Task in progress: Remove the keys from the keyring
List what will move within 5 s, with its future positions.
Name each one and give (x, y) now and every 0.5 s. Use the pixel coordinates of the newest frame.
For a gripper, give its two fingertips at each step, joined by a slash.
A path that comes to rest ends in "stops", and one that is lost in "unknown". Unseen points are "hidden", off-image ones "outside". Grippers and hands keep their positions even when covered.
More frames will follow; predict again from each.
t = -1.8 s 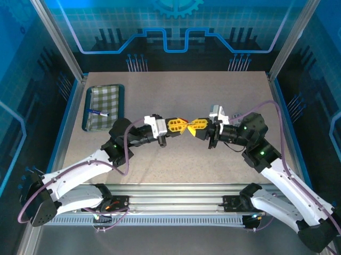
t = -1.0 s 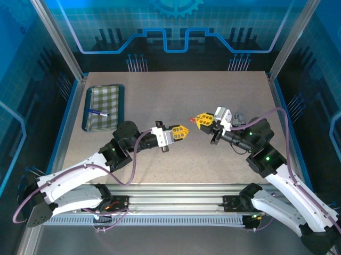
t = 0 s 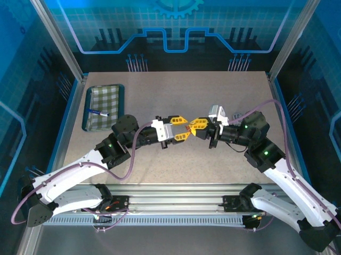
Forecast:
robot's left gripper: (187, 122)/(190, 132) (188, 125)/(188, 126) (187, 125)/(187, 125) (186, 127)/(186, 127) (185, 127)/(185, 127) (184, 126)/(184, 127) (183, 127)/(183, 127) (184, 125)/(184, 126) (182, 123)/(182, 124) (184, 123)/(184, 123) (184, 119)/(184, 119)
robot's right gripper: (190, 125)/(190, 125) (191, 124)/(191, 123) (192, 125)/(192, 124) (191, 126)/(191, 126) (190, 127)/(191, 126) (187, 124)/(187, 124) (186, 124)/(186, 124) (189, 127)/(190, 127) (187, 124)/(187, 123) (189, 132)/(195, 123) (196, 131)/(199, 126)

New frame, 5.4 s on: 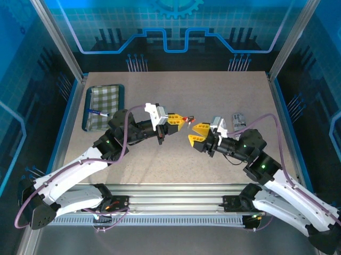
robot's right gripper: (190, 136)/(193, 128) (188, 131)/(190, 126) (188, 126)/(190, 122) (187, 127)/(189, 124) (187, 129)/(188, 125) (186, 126)/(187, 121) (186, 122)/(187, 120) (189, 122)/(189, 121) (189, 120)/(190, 118) (186, 120)/(187, 117) (185, 121)/(187, 117)

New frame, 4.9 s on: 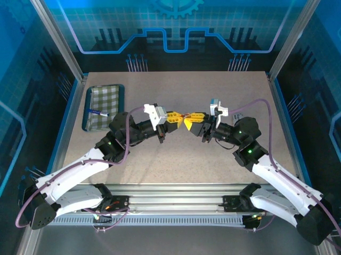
keyring with keys and red tag: (186, 116) (186, 115) (187, 116) (190, 118) (192, 119) (191, 120) (190, 122) stops
robot's left gripper: (182, 117)/(183, 117) (182, 116)/(182, 116) (182, 116)/(182, 117) (184, 120)/(184, 120) (183, 118)/(186, 126) (186, 114)/(190, 127) (190, 110)/(194, 124) (190, 114)/(192, 123) (190, 116)/(191, 122) (189, 112)/(192, 123) (189, 112)/(192, 125)
robot's right gripper: (186, 120)/(186, 118) (186, 121)/(186, 118) (186, 120)/(186, 120) (194, 123)/(194, 122) (195, 119)/(195, 119) (193, 122)/(193, 122) (191, 126)/(191, 125) stops

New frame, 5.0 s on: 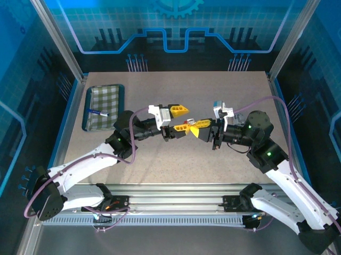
keyring with keys and red tag: (189, 122) (189, 122) (191, 120) (189, 121) (189, 120) (188, 119) (189, 121) (190, 124) (188, 126) (185, 127) (181, 128)
robot's left gripper: (189, 112)/(192, 125) (190, 114)/(192, 126) (189, 119)/(192, 132) (187, 113)/(192, 126) (188, 112)/(192, 123) (190, 117)/(190, 118) (189, 123)/(189, 123) (188, 125)/(188, 126) (187, 126)/(187, 127) (185, 125)/(185, 126) (184, 126)/(184, 127)
robot's right gripper: (192, 127)/(192, 126) (192, 126)/(192, 126) (193, 121)/(193, 121) (192, 123)/(192, 122) (191, 123)/(191, 123) (192, 126)/(192, 125) (194, 125)/(195, 124) (199, 127)/(199, 127) (196, 131)/(196, 130) (192, 132)/(192, 132) (186, 132)/(186, 132)

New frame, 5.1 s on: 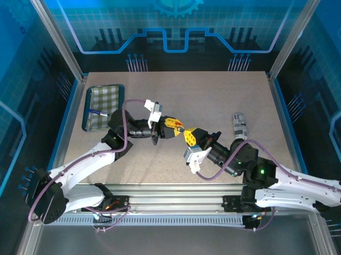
keyring with keys and red tag: (180, 128) (180, 128) (179, 127) (179, 127) (180, 126) (181, 126) (182, 125) (187, 121) (192, 118) (191, 118) (188, 120)
robot's left gripper: (183, 126)/(183, 127) (182, 126)/(182, 127) (183, 127)/(183, 128) (183, 127)/(183, 127) (183, 127)/(183, 127) (183, 127)/(184, 128) (185, 126)/(185, 132) (187, 135)/(187, 138) (175, 116)/(177, 126) (174, 110)/(175, 123) (179, 111)/(177, 124)
robot's right gripper: (185, 132)/(185, 132) (183, 131)/(183, 130) (183, 130)/(183, 129) (182, 128)/(183, 127) (184, 127)/(184, 126) (184, 127)/(185, 126) (187, 124)/(188, 124) (192, 120)/(192, 119) (195, 120)/(195, 119) (193, 121)/(193, 121) (190, 119)/(190, 119)

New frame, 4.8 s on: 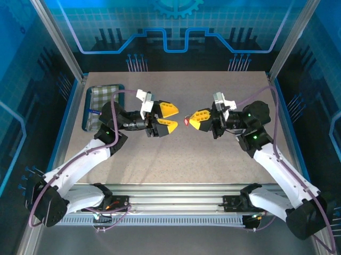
keyring with keys and red tag: (188, 120) (187, 120) (186, 118) (186, 117) (186, 118) (186, 120) (184, 119) (186, 120) (188, 131) (184, 141) (182, 140)
robot's left gripper: (178, 110)/(177, 123) (185, 111)/(182, 124) (191, 115)/(188, 124) (189, 119)/(189, 120) (188, 121)/(188, 121) (187, 121)/(187, 121) (185, 121)/(185, 121) (186, 120)/(186, 129) (180, 113)/(179, 124) (188, 118)/(182, 123) (188, 122)/(182, 125)
robot's right gripper: (191, 120)/(191, 120) (190, 120)/(190, 120) (189, 120)/(189, 120) (190, 120)/(190, 120) (191, 122)/(191, 121) (191, 121)/(191, 120) (188, 121)/(188, 120) (192, 118)/(192, 118) (190, 134)/(190, 133) (186, 141)/(186, 141) (187, 138)/(187, 137)

